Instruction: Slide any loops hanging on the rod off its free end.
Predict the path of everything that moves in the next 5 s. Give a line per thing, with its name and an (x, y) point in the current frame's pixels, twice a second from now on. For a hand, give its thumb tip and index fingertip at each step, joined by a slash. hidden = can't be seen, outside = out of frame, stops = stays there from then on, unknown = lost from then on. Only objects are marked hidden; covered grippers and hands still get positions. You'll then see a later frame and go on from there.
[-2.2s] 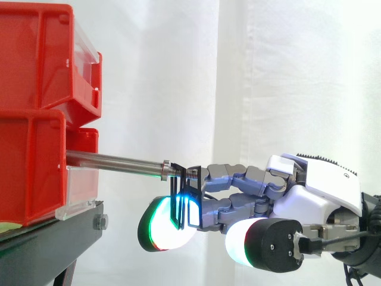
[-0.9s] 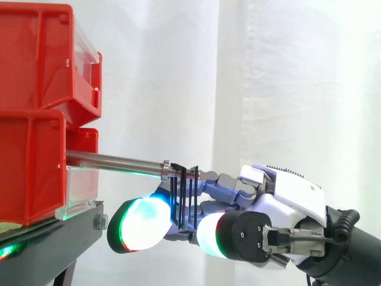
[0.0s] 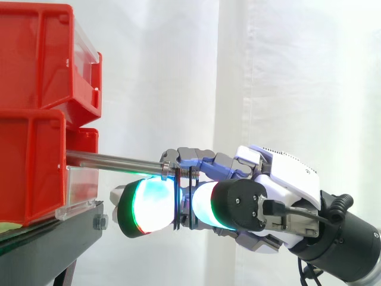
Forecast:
black rectangular loop: (177, 197) (176, 192) (177, 194) (182, 199) (190, 203) (198, 212) (191, 199) stops
black rectangular loop: (179, 198) (184, 187) (189, 181) (193, 190) (207, 197) (253, 181) (248, 209) (258, 212) (264, 210) (265, 210) (266, 208)
black rectangular loop: (193, 198) (190, 187) (193, 181) (197, 189) (211, 197) (257, 181) (256, 209) (269, 210) (280, 211) (286, 221) hidden
robot hand with glowing fingertips: (196, 203)/(162, 209) (191, 190)/(168, 203) (195, 182)/(175, 199) (202, 196)/(183, 215) (218, 210)/(200, 227) (257, 180)/(238, 198) (264, 202)/(248, 222) (278, 205)/(263, 224) (285, 196)/(269, 220) (287, 200)/(270, 218) (289, 205)/(270, 216)

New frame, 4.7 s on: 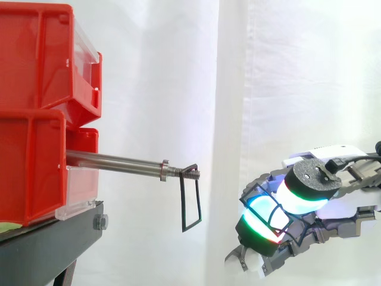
black rectangular loop: (266, 209) (266, 208) (266, 205) (273, 217) (279, 226) (283, 229) (288, 231) (300, 241) (291, 226) stops
robot hand with glowing fingertips: (289, 206)/(270, 217) (289, 205)/(270, 215) (288, 203)/(270, 211) (294, 215)/(275, 220) (299, 224)/(282, 230) (303, 226)/(287, 232) (307, 228)/(292, 235) (319, 235)/(304, 244) (310, 222)/(295, 230) stops

